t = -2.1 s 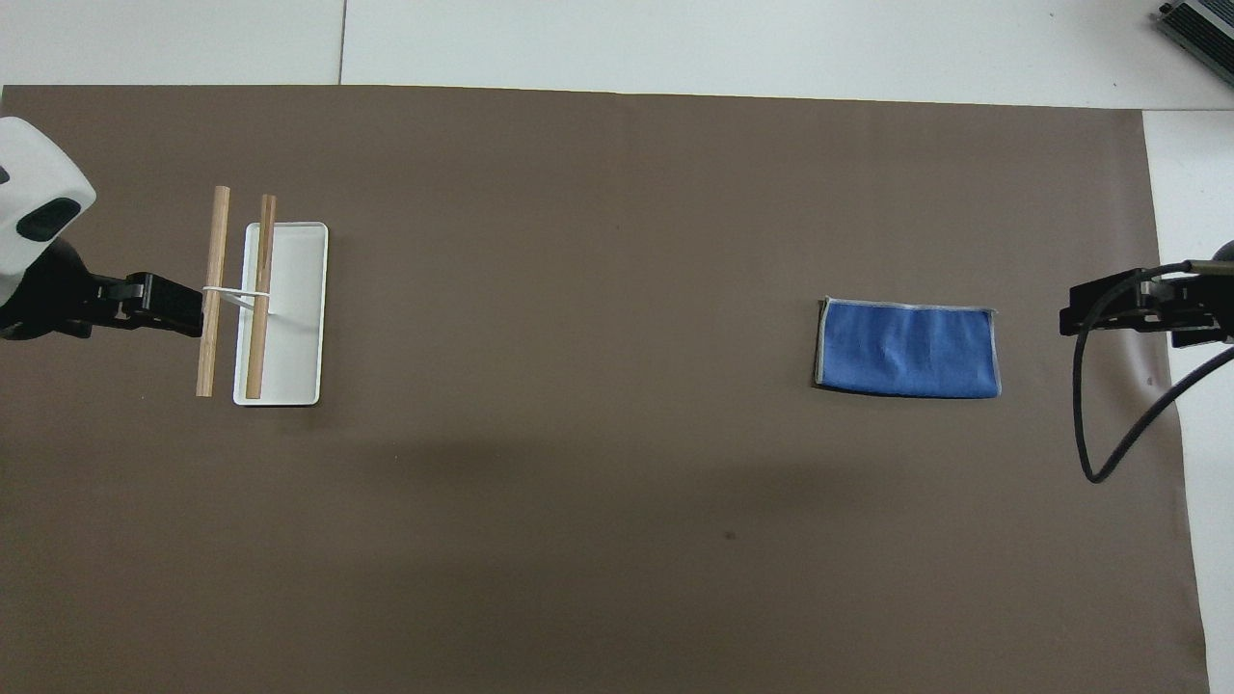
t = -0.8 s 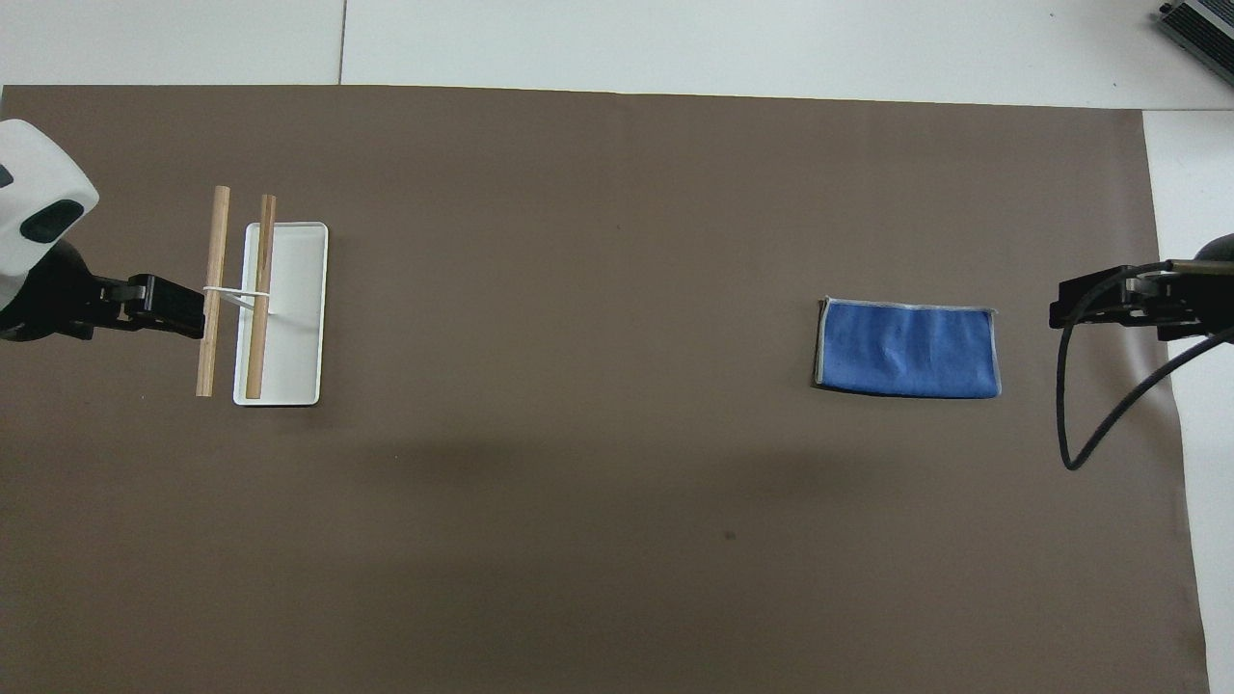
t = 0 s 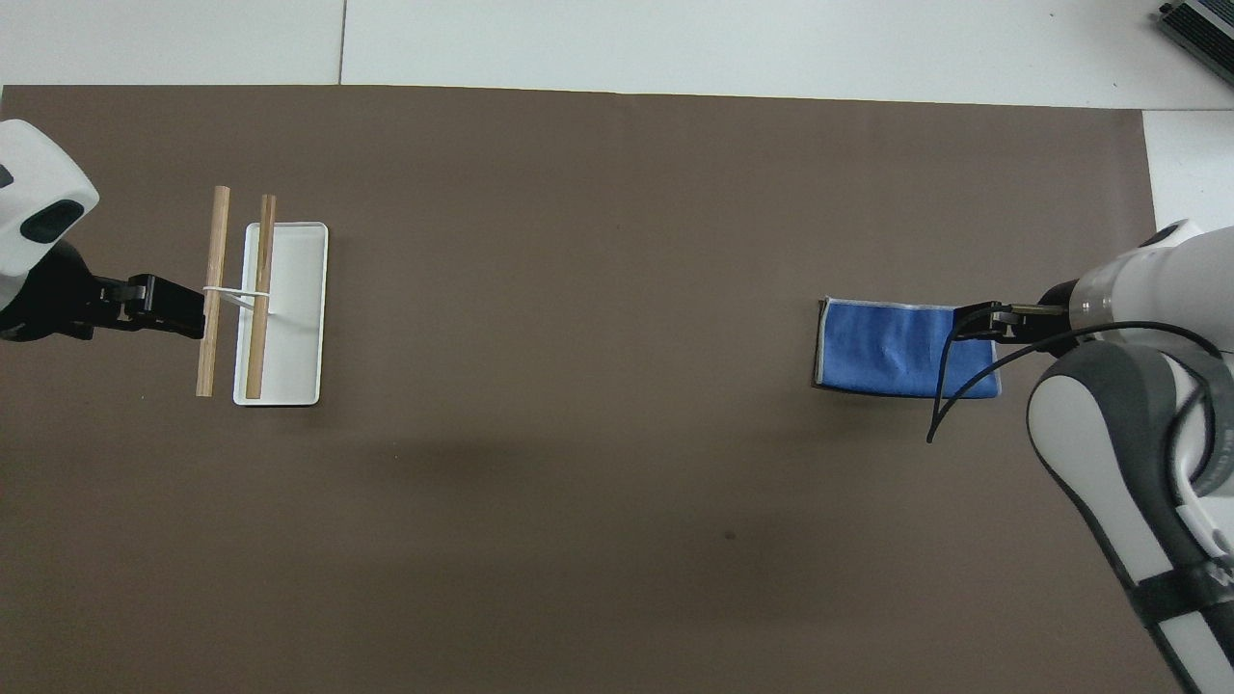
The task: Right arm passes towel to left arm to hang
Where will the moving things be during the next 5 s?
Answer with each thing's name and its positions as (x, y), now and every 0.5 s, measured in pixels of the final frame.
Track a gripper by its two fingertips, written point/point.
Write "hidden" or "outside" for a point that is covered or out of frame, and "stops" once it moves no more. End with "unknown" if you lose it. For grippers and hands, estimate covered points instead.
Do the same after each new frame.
blue towel: (908, 349) (908, 349) (908, 349) (904, 349) (909, 339) (904, 326) (845, 304) (764, 277) (646, 270) (585, 277) (536, 288)
robot's left gripper: (194, 325)/(90, 327) (194, 325)/(90, 327) (194, 325)/(90, 327) (194, 325)/(90, 327) (194, 325)/(90, 327) (194, 325)/(90, 327) (195, 325)/(91, 327) (217, 334)/(113, 333) (260, 354)/(163, 353) (327, 339)/(246, 371) (385, 276)/(332, 341)
robot's right gripper: (1041, 341)/(962, 331) (981, 336)/(912, 327) (941, 340)/(877, 334) (927, 340)/(872, 336) (905, 327)/(901, 327) (903, 307)/(900, 307) (843, 273)/(841, 272) (745, 256)/(743, 254) (670, 246)/(668, 244) (600, 265)/(598, 262) (569, 271)/(567, 268)

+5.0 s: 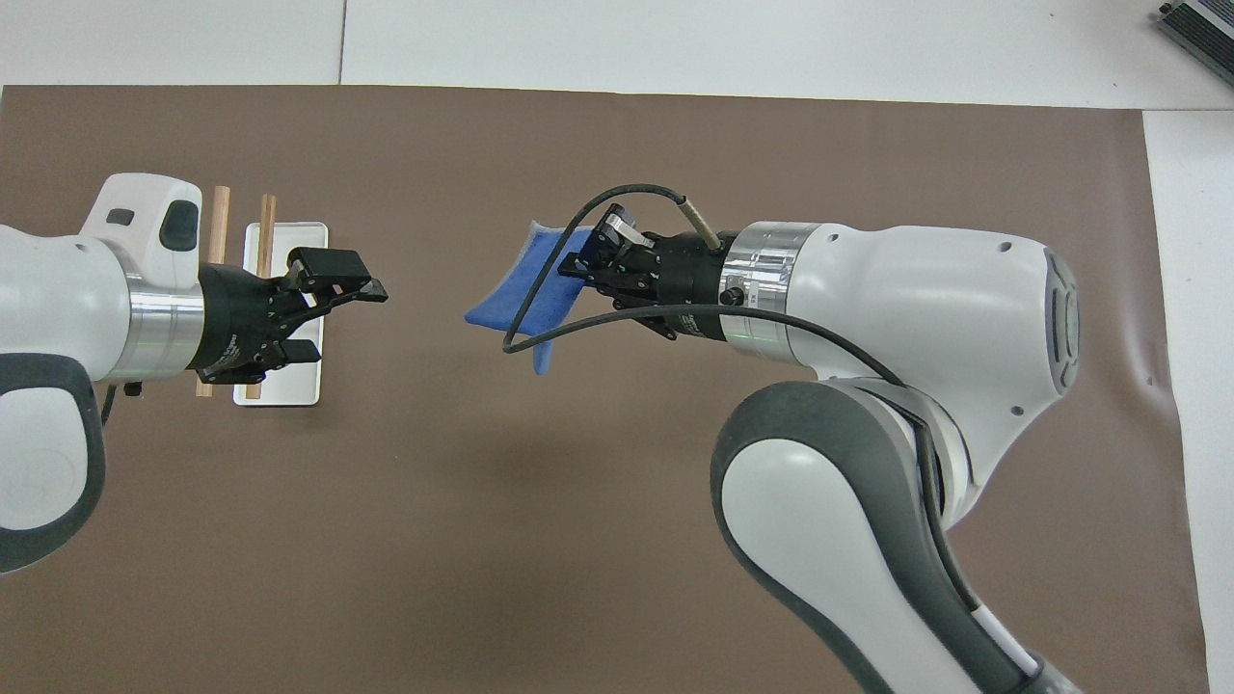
blue towel: (532, 289) (522, 303) (522, 303) (524, 304) (527, 305) (534, 307) (540, 325) (528, 339) (448, 320) (331, 304) (276, 299)
robot's left gripper: (388, 272)/(337, 339) (428, 254)/(402, 341) (471, 273)/(458, 366) (466, 247)/(466, 344) (495, 268)/(497, 350) (508, 300)/(509, 322) (501, 306)/(501, 308) (477, 297)/(477, 299) (316, 257)/(315, 259) (204, 272)/(204, 274) (217, 266)/(217, 268)
robot's right gripper: (568, 272)/(566, 269) (561, 283)/(559, 281) (561, 284)/(559, 281) (563, 283)/(560, 280) (565, 283)/(563, 280) (565, 283)/(563, 281) (567, 287)/(560, 278) (636, 312)/(579, 261) (710, 325)/(634, 286) (761, 327)/(685, 290) (777, 326)/(698, 294)

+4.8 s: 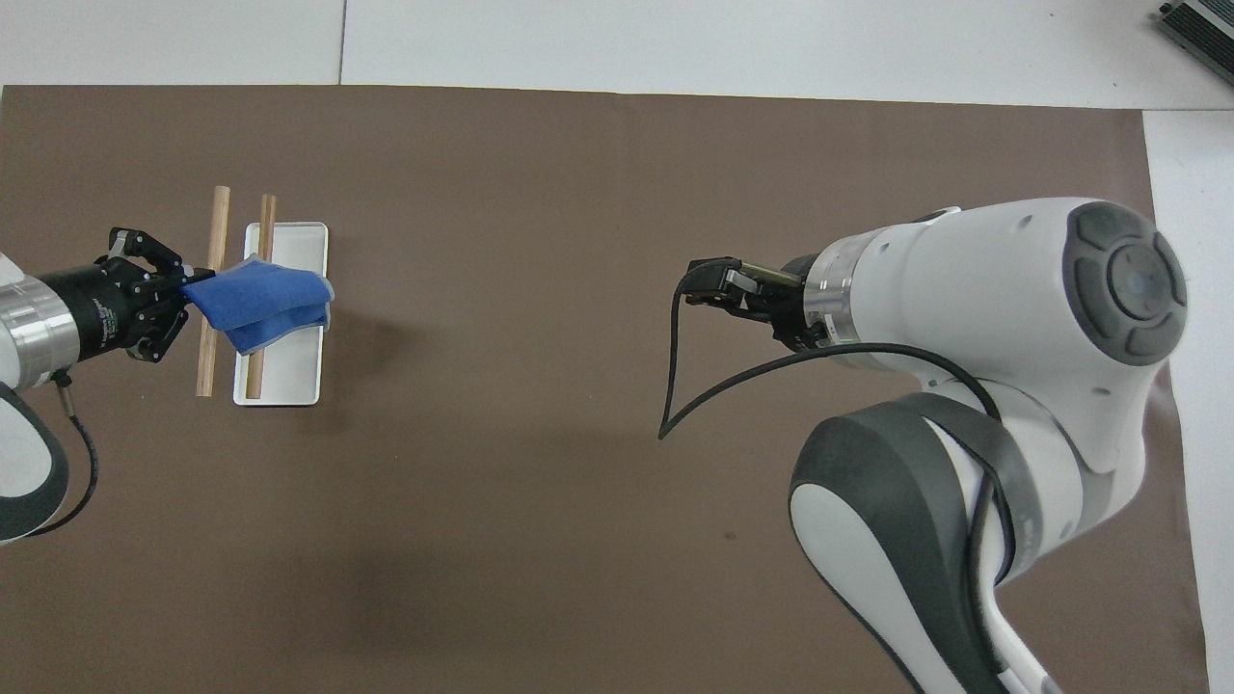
blue towel: (262, 303) (289, 295) (299, 288) (312, 275) (322, 244) (273, 256) (250, 255) (237, 261) (247, 272) (253, 274) (258, 274)
robot's left gripper: (205, 273)/(205, 275) (253, 255)/(253, 257) (266, 240)/(266, 242) (294, 214)/(294, 216) (281, 206)/(281, 208) (184, 223)/(184, 225) (155, 226)/(156, 228) (149, 256)/(149, 258) (167, 294)/(168, 296) (171, 290)/(178, 312) (150, 269)/(174, 338)
robot's right gripper: (775, 326)/(696, 293) (787, 322)/(709, 289) (881, 323)/(796, 295) (1020, 317)/(929, 289) (1122, 318)/(1016, 293) (1126, 305)/(1019, 282) (1127, 306)/(1019, 290) (1151, 302)/(1043, 292) (1165, 302)/(1058, 294) (1163, 320)/(1057, 311) (1160, 324)/(1054, 316)

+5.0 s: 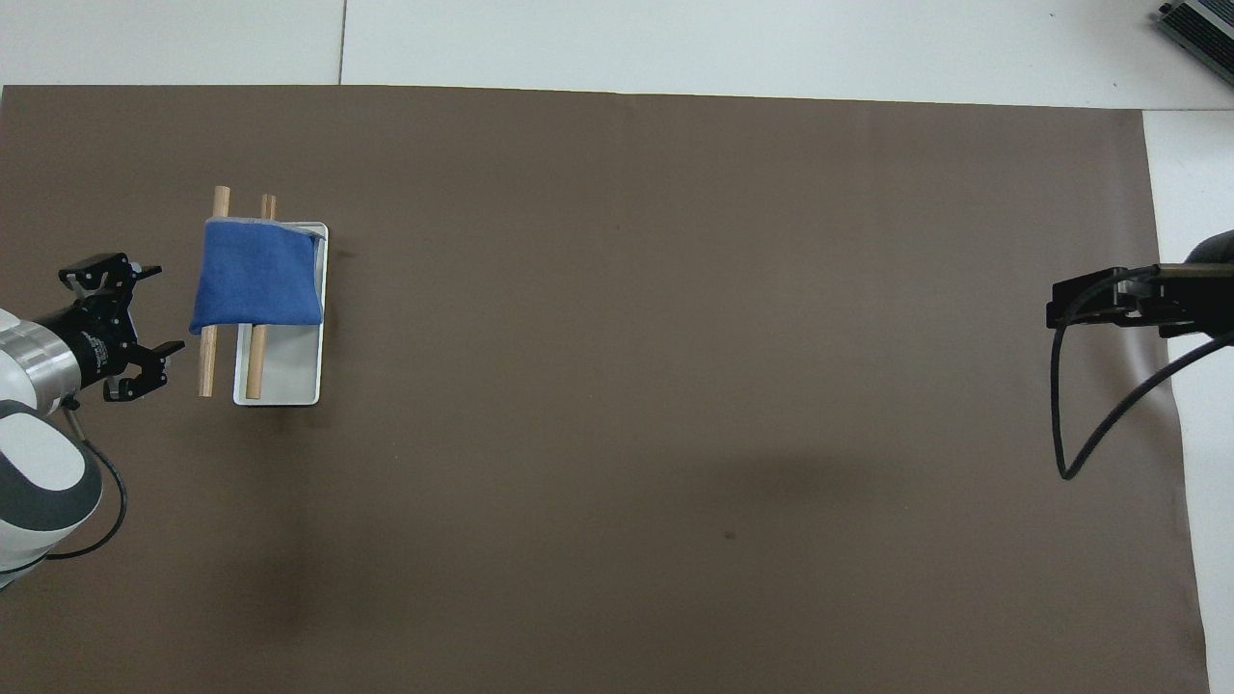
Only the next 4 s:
robot's left gripper: (150, 269)/(174, 338) (145, 274)/(163, 345) (109, 265)/(99, 346) (174, 291)/(107, 353) (227, 340)/(131, 364) (191, 337)/(87, 343) (193, 305)/(90, 310) stops

